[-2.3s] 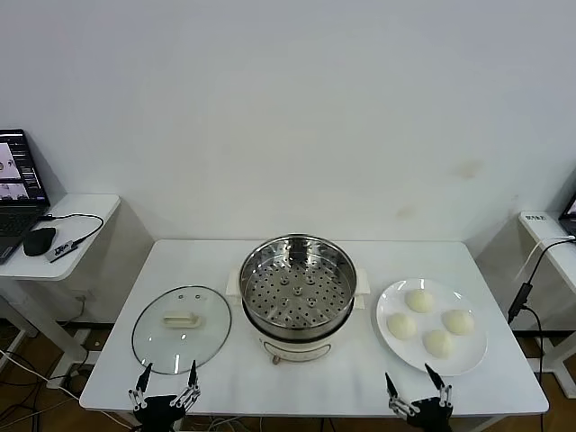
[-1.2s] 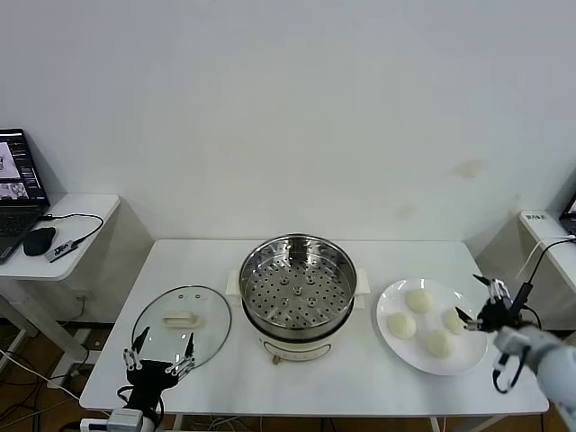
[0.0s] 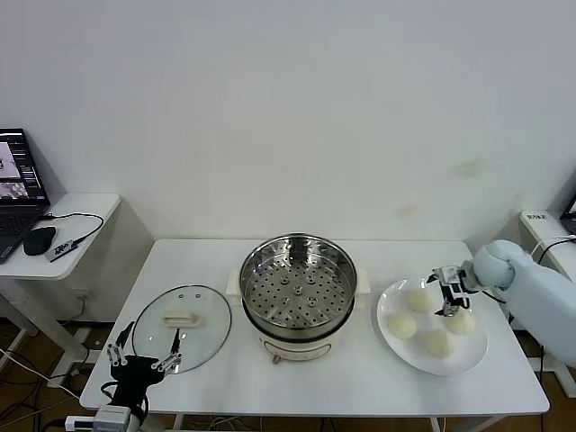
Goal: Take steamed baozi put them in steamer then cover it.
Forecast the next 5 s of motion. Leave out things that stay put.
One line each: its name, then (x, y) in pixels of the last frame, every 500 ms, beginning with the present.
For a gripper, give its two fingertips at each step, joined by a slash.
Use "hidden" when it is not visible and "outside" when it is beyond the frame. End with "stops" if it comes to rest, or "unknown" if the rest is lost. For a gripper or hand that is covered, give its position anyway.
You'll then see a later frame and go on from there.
white steamed bun: (420, 301) (423, 296) (426, 292) (428, 288) (389, 253) (347, 229) (299, 247) (289, 260) stops
robot's left gripper: (136, 319)/(180, 326) (133, 318)/(177, 325) (132, 318)/(176, 325) (134, 317)/(178, 324) (140, 313)/(184, 321) (137, 315)/(181, 322) (131, 314)/(175, 322) (130, 314)/(174, 322) (133, 313)/(177, 321) (135, 306)/(179, 316) (133, 296)/(176, 307)
robot's right gripper: (428, 285)/(435, 314) (419, 286)/(425, 314) (418, 291)/(423, 309) (426, 281)/(431, 299) (404, 240)/(409, 259) (337, 220)/(345, 239) (291, 242)/(306, 257) (283, 255)/(301, 265) (280, 257)/(305, 270) (295, 237)/(322, 259) (372, 246)/(389, 279)

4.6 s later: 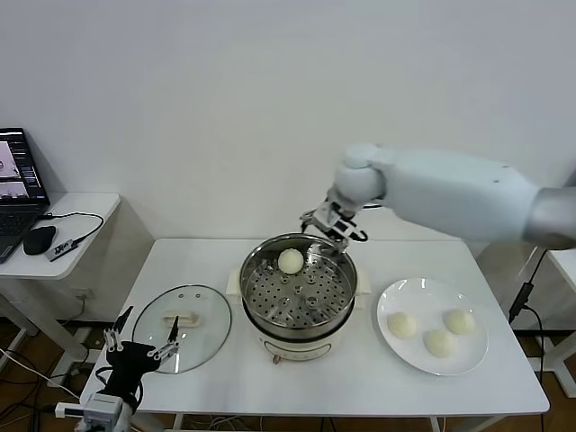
white steamed bun: (401, 326) (401, 326) (401, 326) (401, 326) (401, 325) (404, 321) (408, 294) (377, 278) (324, 275) (270, 273) (263, 281)
robot's left gripper: (135, 304)/(179, 314) (132, 295)/(176, 306) (129, 297)/(172, 306) (126, 299)/(170, 308) (126, 299)/(169, 308) (127, 300)/(170, 309) (129, 296)/(172, 306) (133, 292)/(175, 302) (125, 289)/(169, 298) stops
robot's right gripper: (307, 234)/(332, 258) (386, 255)/(402, 289) (413, 291)/(424, 326) (412, 310)/(422, 343) (401, 310)/(409, 340) (399, 314)/(405, 337) (410, 292)/(416, 315) (379, 239)/(385, 265) (313, 240)/(318, 265) (272, 261)/(276, 286) (265, 266)/(268, 294)

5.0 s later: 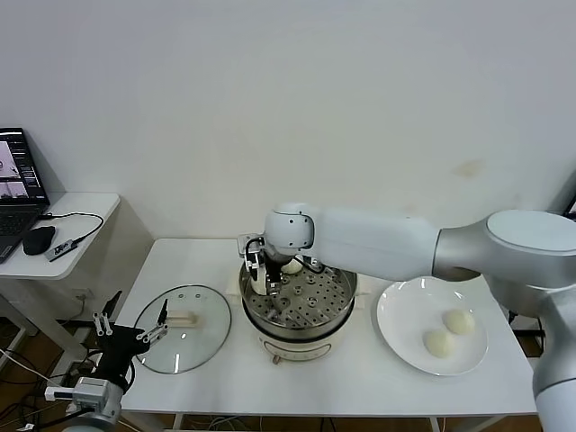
white steamed bun: (438, 343) (438, 343) (438, 343) (438, 343) (438, 343) (441, 342) (441, 342) (443, 325) (423, 275) (358, 263) (310, 270)
robot's left gripper: (123, 289)/(167, 297) (126, 287)/(171, 296) (139, 290)/(182, 300) (143, 296)/(185, 305) (137, 300)/(180, 309) (135, 302)/(178, 311) (137, 302)/(180, 311) (138, 298)/(181, 307) (140, 295)/(183, 305) (133, 294)/(178, 304) (126, 295)/(172, 303)
robot's right gripper: (265, 266)/(268, 295) (291, 254)/(300, 287) (376, 265)/(390, 300) (434, 303)/(448, 338) (445, 318)/(456, 353) (441, 327)/(450, 358) (439, 333)/(446, 358) (442, 319)/(448, 341) (425, 266)/(429, 289) (359, 229)/(367, 253) (305, 261)/(318, 282)

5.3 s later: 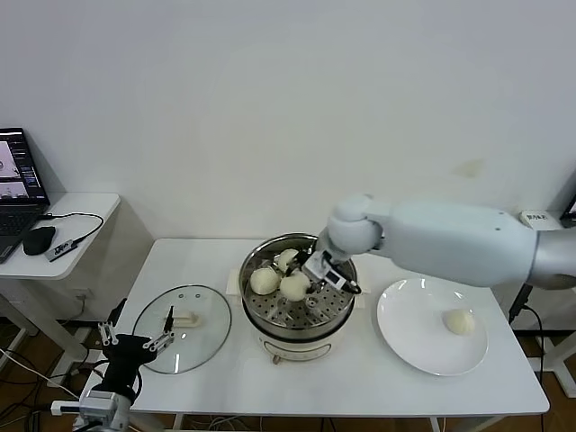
white steamed bun: (295, 286) (292, 293) (289, 300) (285, 307) stops
white steamed bun: (459, 321) (459, 321) (459, 321) (459, 321) (459, 321) (459, 321) (460, 321) (461, 321) (459, 321) (448, 291) (437, 260)
robot's left gripper: (128, 296)/(173, 304) (127, 298)/(172, 305) (129, 297)/(174, 304) (133, 293)/(178, 301) (143, 291)/(186, 301) (142, 296)/(185, 307) (137, 299)/(180, 309) (135, 301)/(178, 310) (135, 302)/(178, 311) (135, 300)/(178, 310) (140, 298)/(183, 308)
robot's right gripper: (290, 277)/(307, 294) (274, 298)/(295, 311) (274, 295)/(303, 311) (300, 260)/(327, 285) (384, 255)/(400, 289) (443, 283)/(452, 318) (464, 299)/(470, 332) (464, 307)/(467, 337) (459, 311)/(461, 334) (463, 302)/(465, 322) (439, 257)/(441, 278)

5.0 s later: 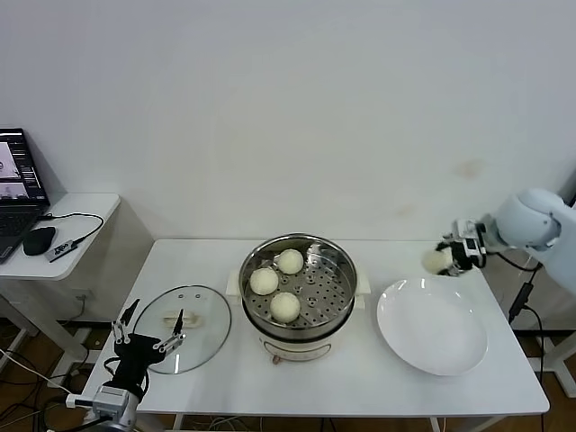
white steamed bun: (437, 260) (376, 257) (330, 263) (315, 277) (313, 281) stops
robot's left gripper: (140, 298)/(183, 308) (137, 297)/(180, 306) (134, 299)/(177, 308) (131, 299)/(174, 308) (133, 298)/(176, 307) (133, 296)/(176, 304) (135, 300)/(177, 306) (132, 306)/(172, 317) (152, 303)/(170, 325) (167, 303)/(172, 325) (178, 293)/(181, 314)
robot's right gripper: (439, 257)/(441, 278) (377, 231)/(379, 255) (332, 254)/(333, 277) (318, 269)/(319, 291) (318, 259)/(318, 292) (327, 248)/(321, 282) (347, 220)/(322, 247) (430, 247)/(393, 257) (480, 311)/(440, 312) (494, 337)/(452, 335) (495, 347)/(453, 344)

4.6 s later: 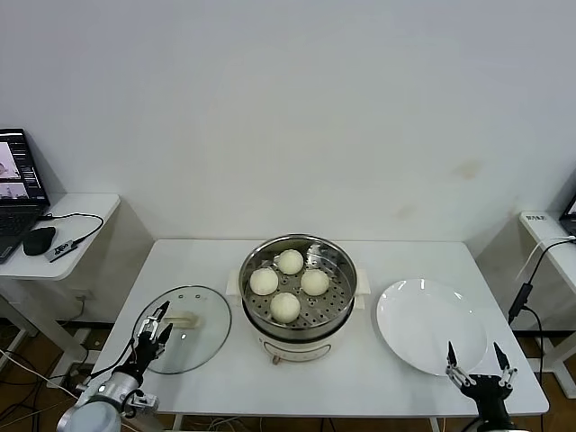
glass lid with cream handle: (182, 329) (182, 329) (182, 329) (172, 325) (162, 320) (143, 301) (180, 280) (223, 277) (265, 279) (299, 280) (298, 281)
robot's left gripper: (169, 301)/(174, 323) (179, 291)/(182, 312) (178, 287)/(181, 305) (179, 298)/(180, 302) (164, 290)/(165, 292) (133, 268)/(134, 271) (165, 241)/(167, 243) (220, 230)/(222, 233) (270, 230)/(271, 233) (294, 237)/(295, 240) (294, 241)/(294, 244)
robot's right gripper: (493, 340)/(451, 338) (495, 348)/(453, 345) (491, 351)/(449, 348) (488, 352)/(447, 350) (481, 347)/(440, 346) (473, 343)/(434, 344) (468, 343)/(429, 345) (455, 340)/(417, 342) (445, 343)/(408, 347) (443, 344)/(406, 349) (440, 345)/(403, 350)

